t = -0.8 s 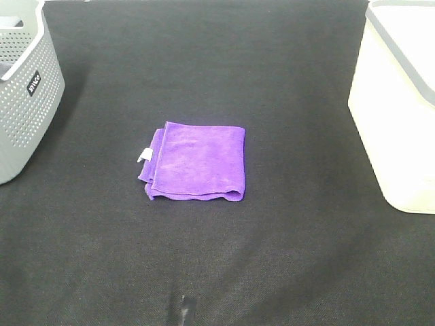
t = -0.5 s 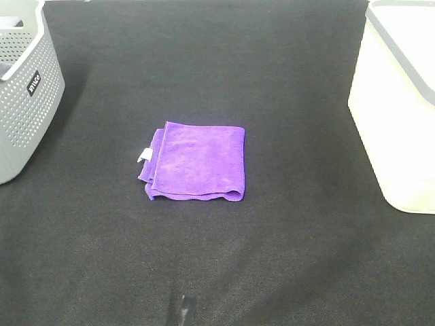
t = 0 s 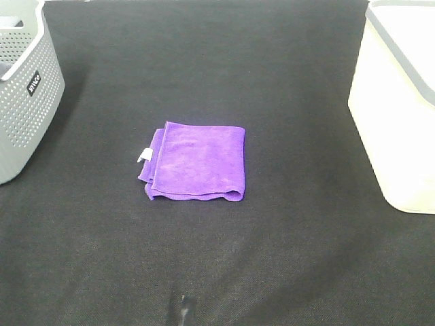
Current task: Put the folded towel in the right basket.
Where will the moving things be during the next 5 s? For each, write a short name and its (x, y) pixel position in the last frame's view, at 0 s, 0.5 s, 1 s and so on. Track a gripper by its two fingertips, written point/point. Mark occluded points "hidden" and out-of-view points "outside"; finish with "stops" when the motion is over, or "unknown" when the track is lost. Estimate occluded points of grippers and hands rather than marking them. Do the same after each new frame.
black robot gripper: outside outside outside outside outside outside outside outside (225, 109)/(284, 132) (213, 119)/(269, 138) (198, 131)/(251, 146)

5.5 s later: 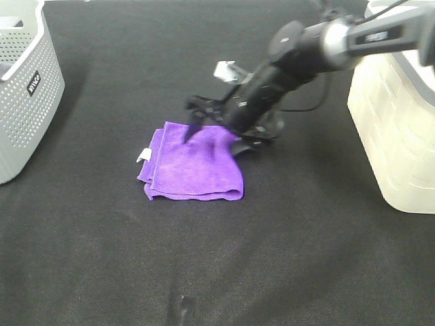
folded purple towel: (193, 162) (264, 99) (335, 35) hidden hidden hidden hidden hidden hidden hidden hidden

